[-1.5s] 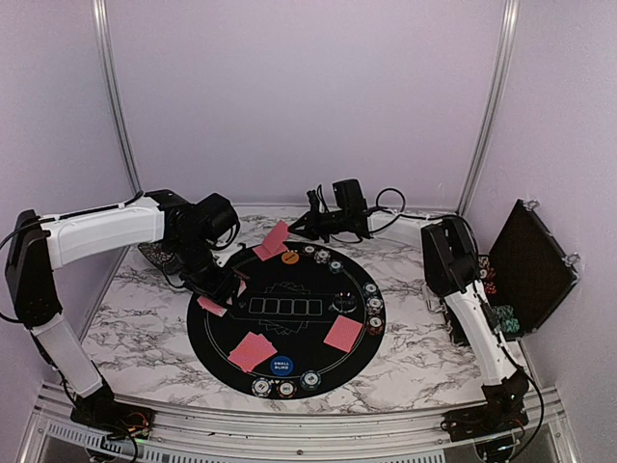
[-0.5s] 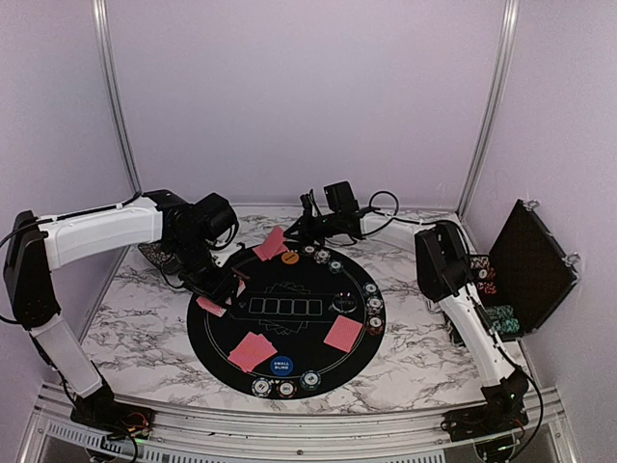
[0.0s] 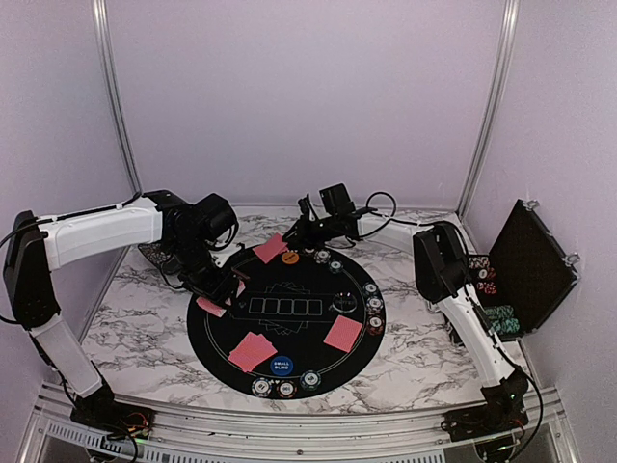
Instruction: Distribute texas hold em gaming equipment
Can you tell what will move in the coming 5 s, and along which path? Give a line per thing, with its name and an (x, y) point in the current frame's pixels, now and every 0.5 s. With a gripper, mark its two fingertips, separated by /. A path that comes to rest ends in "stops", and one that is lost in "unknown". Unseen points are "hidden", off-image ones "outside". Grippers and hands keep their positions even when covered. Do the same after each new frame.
red-backed card deck: (221, 297) (221, 298) (222, 298) (223, 299) (234, 298) (246, 296) stops
red-backed playing card: (221, 295) (221, 296) (222, 296) (223, 297) (234, 296) (246, 295) (249, 294) (248, 294) (249, 293) (250, 292) (253, 290)
left gripper: (228, 301)/(224, 306) (229, 302)/(224, 306) (230, 302)/(225, 307) (230, 303)/(226, 308) (242, 302)/(237, 306) (254, 300)/(249, 305) stops
right gripper: (281, 238)/(287, 246) (282, 240)/(290, 248) (283, 241)/(292, 250) (284, 243)/(294, 252) (281, 254)/(291, 263) (277, 265)/(287, 274) (266, 271)/(276, 282) (261, 276)/(267, 283) (262, 275)/(266, 280) (264, 273)/(266, 276) (264, 271)/(266, 274)

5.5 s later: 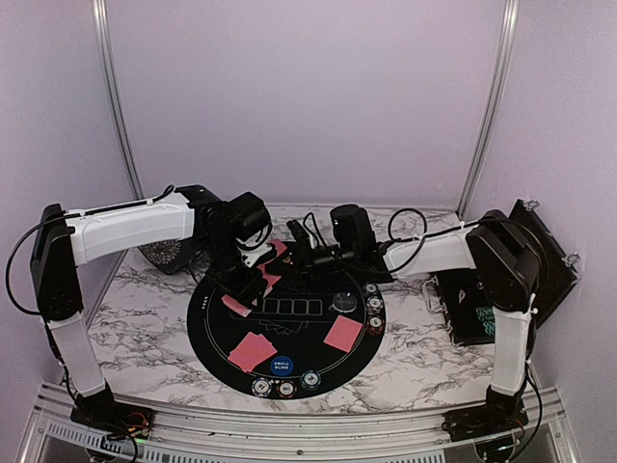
red-backed playing card: (256, 287) (258, 285) (259, 285) (260, 284) (268, 277) (282, 268) (307, 287) (330, 325) (336, 334) stops
right gripper: (265, 268)/(267, 271) (269, 270)/(270, 272) (270, 270)/(271, 273) (273, 270)/(273, 273) (282, 266)/(283, 269) (297, 259)/(298, 262) (321, 277)/(322, 280) (342, 313)/(343, 316) (348, 323)/(349, 326) (348, 317)/(351, 322) (345, 307)/(353, 317)

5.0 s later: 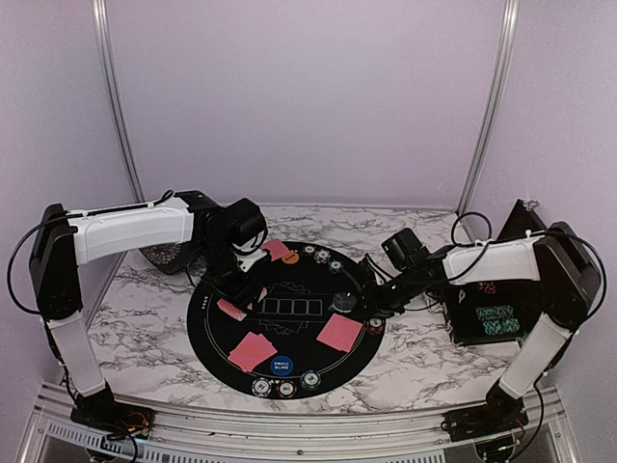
right gripper: (345, 308)/(353, 317) (343, 300)/(351, 311) (338, 288)/(346, 298) (335, 278)/(343, 288) (330, 272)/(337, 283) (313, 277)/(320, 287) (285, 276)/(293, 287) (275, 276)/(282, 287) (267, 275)/(275, 286) (260, 277)/(266, 286) (261, 277)/(263, 280)

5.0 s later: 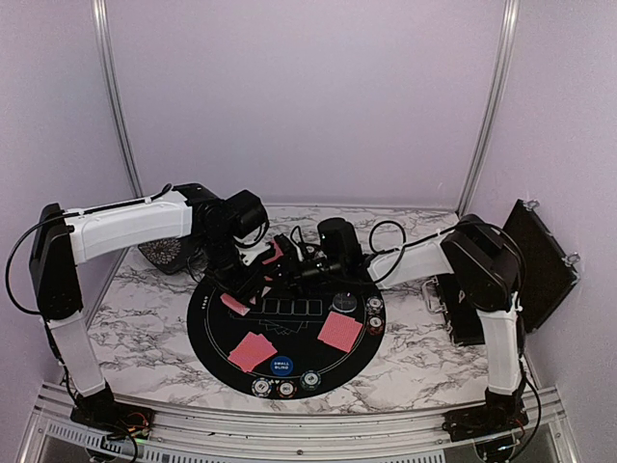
red-backed face card: (245, 293) (247, 292) (249, 290) (253, 287) (257, 285) (258, 284) (258, 284) (266, 279) (285, 272) (306, 269) (314, 268)
right gripper: (261, 277)/(263, 280) (264, 274)/(266, 277) (264, 271)/(266, 274) (266, 272)/(268, 275) (268, 273)/(270, 276) (269, 273)/(270, 276) (269, 273)/(270, 276) (279, 270)/(280, 272) (300, 262)/(301, 265) (318, 261)/(318, 264) (323, 265)/(321, 267)

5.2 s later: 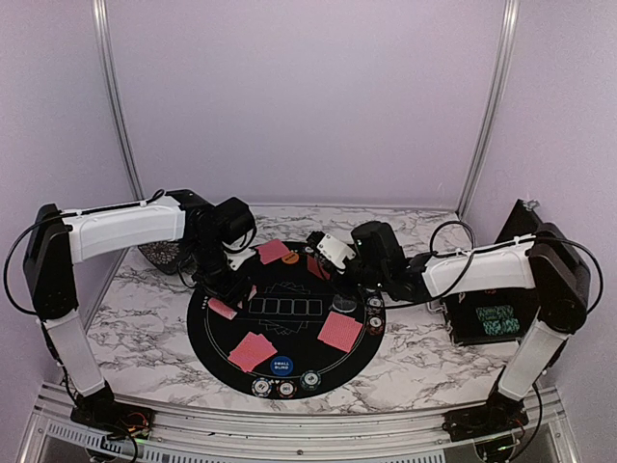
red-backed card deck: (232, 299) (232, 299) (232, 299) (232, 299) (233, 299) (233, 300) (243, 297) (247, 295) stops
red-backed face card: (318, 267) (315, 278) (313, 290) (312, 300) stops
red-backed playing card: (232, 297) (232, 297) (232, 297) (232, 297) (233, 297) (233, 298) (243, 295) (247, 293) stops
left gripper: (240, 303)/(235, 308) (240, 303)/(235, 308) (240, 303)/(235, 308) (240, 303)/(235, 308) (240, 303)/(236, 308) (241, 304)/(236, 309) (250, 301)/(246, 306) (255, 299)/(250, 303) stops
right gripper: (325, 267)/(323, 269) (323, 280)/(322, 282) (322, 293)/(321, 295) (320, 303)/(318, 300) (313, 292)/(313, 291) (302, 262)/(309, 273) (287, 271)/(295, 282) (277, 274)/(285, 284) (266, 274)/(274, 283) (262, 276)/(266, 282) (265, 273)/(267, 276)

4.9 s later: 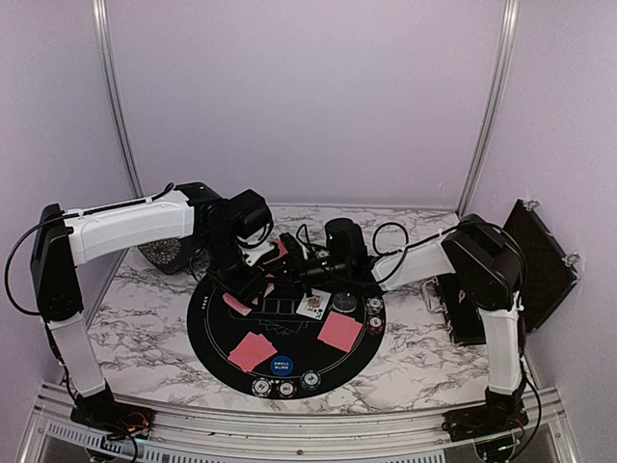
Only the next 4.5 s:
red-backed card deck: (248, 295) (247, 296) (246, 297) (246, 297) (246, 297) (246, 297) (246, 298) (241, 300) (234, 300) (230, 299)
red-backed playing card: (250, 292) (251, 290) (256, 286) (259, 285) (259, 285) (261, 284) (263, 284) (270, 276) (293, 269) (298, 262)
left gripper: (255, 299)/(251, 304) (255, 300)/(250, 305) (254, 301)/(249, 306) (254, 301)/(249, 306) (254, 301)/(249, 306) (254, 301)/(249, 306) (254, 302)/(249, 307) (248, 303)/(244, 308) (241, 304)/(237, 309) (238, 303)/(233, 308)
right gripper: (265, 274)/(267, 277) (264, 270)/(266, 273) (266, 270)/(268, 273) (269, 272)/(270, 275) (270, 273)/(271, 276) (272, 273)/(273, 276) (275, 274)/(276, 277) (286, 266)/(287, 269) (309, 259)/(310, 262) (310, 257)/(309, 260)

